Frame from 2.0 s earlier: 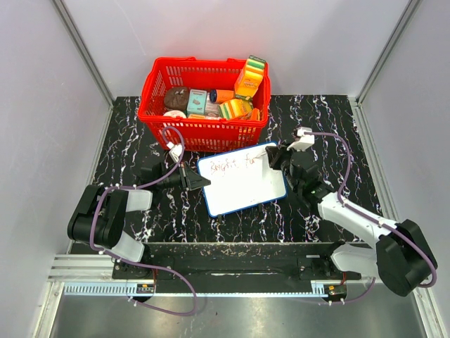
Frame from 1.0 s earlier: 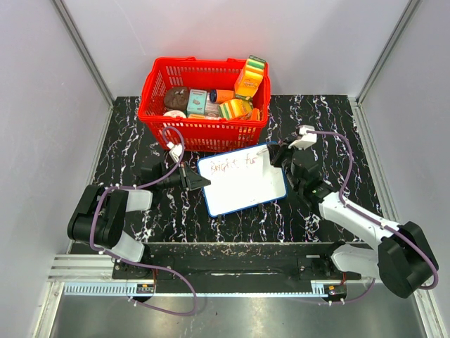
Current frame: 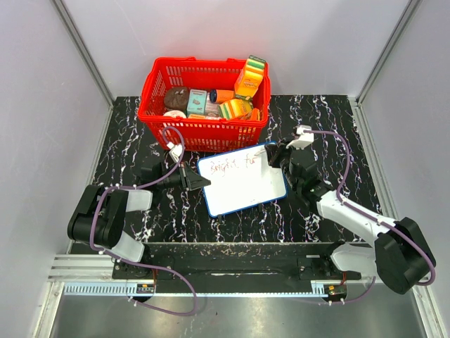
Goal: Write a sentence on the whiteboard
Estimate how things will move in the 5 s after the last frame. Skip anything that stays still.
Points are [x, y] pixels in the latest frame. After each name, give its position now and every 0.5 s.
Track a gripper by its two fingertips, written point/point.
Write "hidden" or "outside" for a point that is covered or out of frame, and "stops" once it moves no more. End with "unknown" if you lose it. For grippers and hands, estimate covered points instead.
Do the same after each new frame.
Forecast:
white marker with red cap: [271, 147] [272, 150] [273, 153] [275, 153] [278, 151] [279, 150] [280, 148] [277, 147] stops
robot's right gripper: [268, 145]/[269, 145] [270, 150]/[270, 150] [270, 152]/[271, 152] [273, 152]/[273, 152] [276, 149]/[277, 149] [277, 149]/[278, 149] [278, 146]/[279, 146] [275, 144]/[276, 144] stops

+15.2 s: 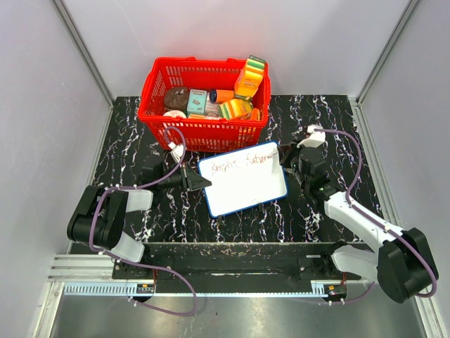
white marker with red cap: [283, 147] [285, 151] [289, 151] [291, 149] [275, 159] [253, 174] [247, 177] [245, 175] [243, 174] [242, 175] [240, 177]
robot's right gripper: [281, 146]/[282, 146] [282, 151]/[283, 151] [287, 151]/[287, 151] [291, 145]/[292, 145] [271, 156]/[272, 156] [247, 174]/[248, 173] [236, 174]/[237, 174] [236, 170]/[237, 170] [237, 172]/[238, 172] [236, 173]/[237, 173] [234, 175]/[235, 175]

